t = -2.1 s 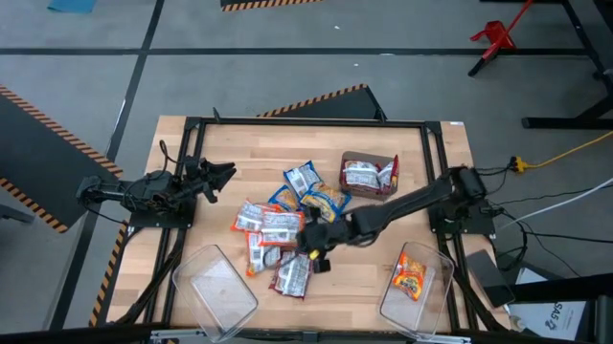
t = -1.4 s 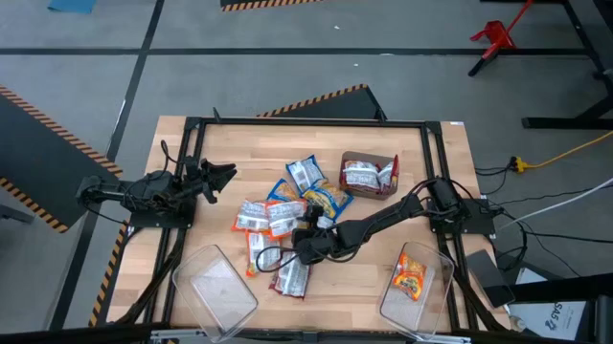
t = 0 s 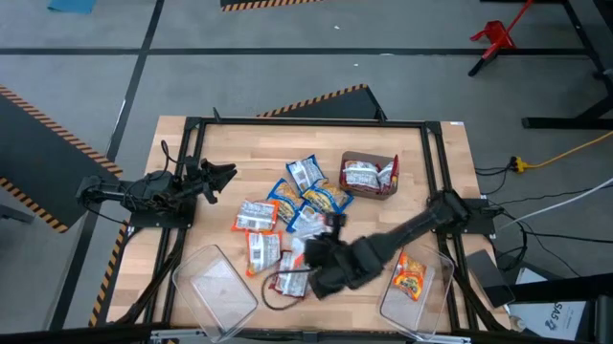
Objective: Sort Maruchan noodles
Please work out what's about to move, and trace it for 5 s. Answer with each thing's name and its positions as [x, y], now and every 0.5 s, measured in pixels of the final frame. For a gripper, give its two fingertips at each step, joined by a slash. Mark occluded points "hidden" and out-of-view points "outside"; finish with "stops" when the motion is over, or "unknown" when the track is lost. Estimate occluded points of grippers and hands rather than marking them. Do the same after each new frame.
orange noodle packet: [308, 247] [354, 293] [392, 284] [420, 278] [414, 284] [406, 299] [405, 303] stops
robot's right gripper: [316, 239]/[316, 238] [362, 290]/[362, 290] [402, 319]/[402, 318] [432, 279]/[432, 279] [423, 297]/[423, 297] [417, 311]/[418, 309] [385, 292]/[389, 276] [329, 273]/[326, 252] [316, 271]/[308, 252] [312, 271]/[305, 252] [309, 261]/[307, 255]

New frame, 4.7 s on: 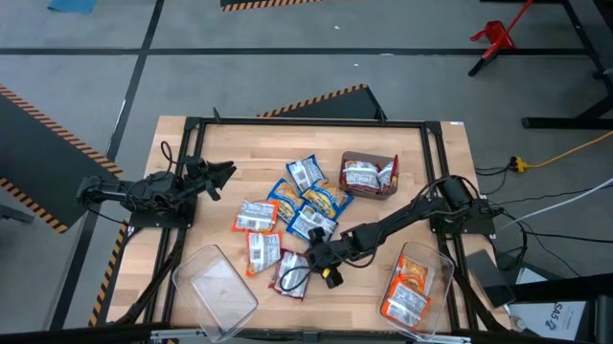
dark red noodle packet: [292, 274] [294, 270] [295, 268] [319, 231] [344, 194] [358, 172] stops
robot's right gripper: [311, 268]/[305, 252] [308, 257]/[308, 257] [305, 252]/[305, 252] [309, 234]/[309, 234] [339, 190]/[339, 190] [364, 161]/[364, 161] [367, 162]/[367, 162] [377, 172]/[378, 171] [364, 170]/[374, 160] [303, 227]/[304, 212] [320, 240]/[325, 222]

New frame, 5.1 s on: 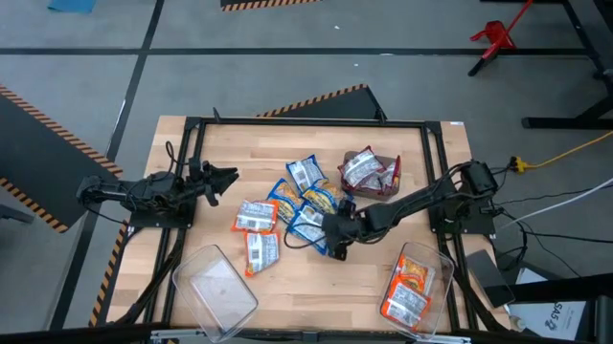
blue and white noodle packet: [312, 227] [310, 228] [309, 227] [295, 228] [260, 235] [234, 276] [231, 290] [233, 296] [235, 302] stops
robot's right gripper: [325, 240]/[330, 220] [328, 239]/[332, 218] [327, 233]/[328, 227] [314, 232]/[314, 232] [280, 237]/[280, 237] [244, 270]/[244, 270] [234, 290]/[234, 290] [232, 291]/[232, 291] [236, 293]/[231, 280] [281, 221]/[281, 204] [304, 217]/[304, 202]

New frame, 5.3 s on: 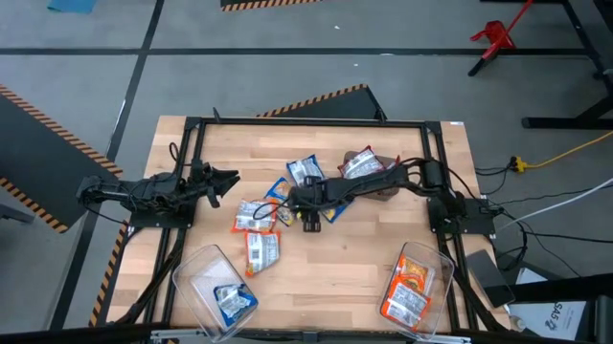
blue and yellow noodle packet: [284, 201] [281, 201] [281, 200] [282, 210] [268, 236] [239, 256] [217, 281] [211, 269] [221, 281] stops
robot's right gripper: [303, 212]/[304, 198] [293, 213]/[293, 204] [295, 208]/[296, 207] [295, 207]/[295, 207] [277, 235]/[277, 235] [247, 255]/[247, 255] [224, 278]/[224, 278] [216, 260]/[216, 260] [219, 268]/[218, 264] [234, 257]/[230, 243] [300, 200]/[298, 187]

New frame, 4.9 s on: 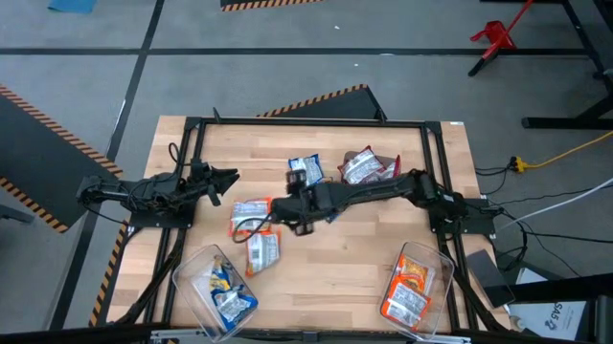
blue and yellow noodle packet: [329, 199] [329, 200] [328, 199] [328, 199] [328, 199] [324, 201] [319, 210] [321, 225] [324, 241] [336, 249] [338, 249]
blue and white noodle packet: [306, 174] [306, 174] [306, 172] [305, 172] [305, 171] [303, 178] [301, 196] [301, 211] [301, 227] stops
robot's right gripper: [291, 203]/[290, 190] [309, 201]/[309, 190] [311, 200]/[310, 190] [304, 195]/[303, 184] [309, 195]/[309, 186] [311, 191]/[311, 191] [298, 199]/[298, 199] [289, 211]/[289, 211] [310, 233]/[309, 229] [320, 244]/[318, 229] [320, 254]/[318, 238]

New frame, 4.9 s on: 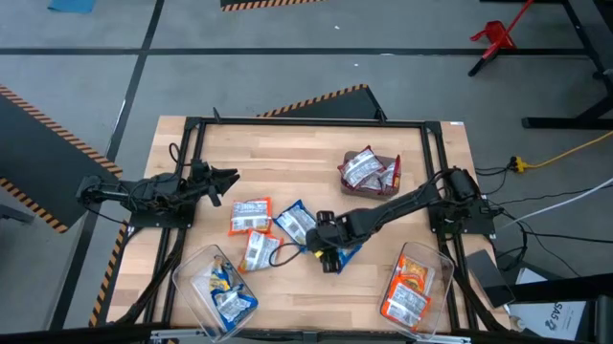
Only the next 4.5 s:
blue and yellow noodle packet: [337, 249] [342, 249] [320, 252] [297, 255] [273, 261] [248, 270] [226, 278] [224, 276] [222, 273] [223, 280]
robot's right gripper: [318, 254]/[316, 239] [325, 251]/[326, 238] [325, 244]/[325, 243] [297, 247]/[297, 246] [236, 270]/[236, 270] [212, 287]/[212, 287] [213, 287]/[213, 286] [216, 292]/[210, 282] [214, 274]/[208, 258] [220, 272]/[213, 256]

